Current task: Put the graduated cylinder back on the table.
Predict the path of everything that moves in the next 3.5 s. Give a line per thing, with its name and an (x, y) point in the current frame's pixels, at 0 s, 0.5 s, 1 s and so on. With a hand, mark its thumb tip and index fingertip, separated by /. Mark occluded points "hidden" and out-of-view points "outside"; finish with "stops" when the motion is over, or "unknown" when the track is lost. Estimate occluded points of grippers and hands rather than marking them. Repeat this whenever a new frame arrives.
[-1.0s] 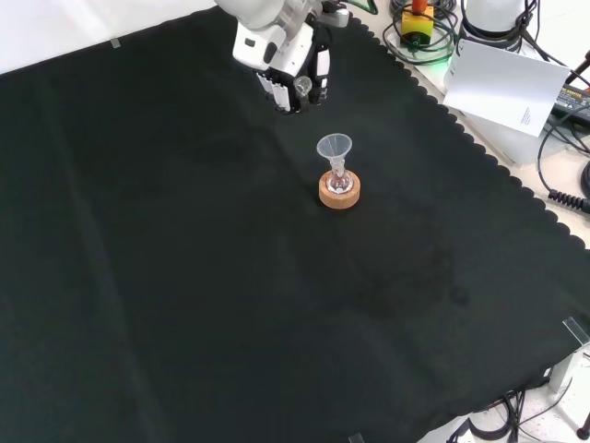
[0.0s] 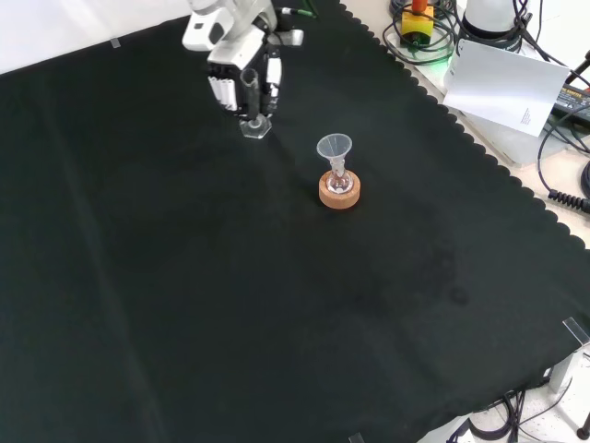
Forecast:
clear graduated cylinder: (253, 102) (220, 115) (205, 127) (203, 134) (202, 137) stops
five-fingered robot hand: (266, 110)/(247, 114) (233, 125)/(213, 127) (216, 136)/(196, 138) (213, 142)/(193, 144) (212, 144)/(193, 147) (212, 146)/(193, 150) (213, 139)/(180, 148) (209, 119)/(162, 127)

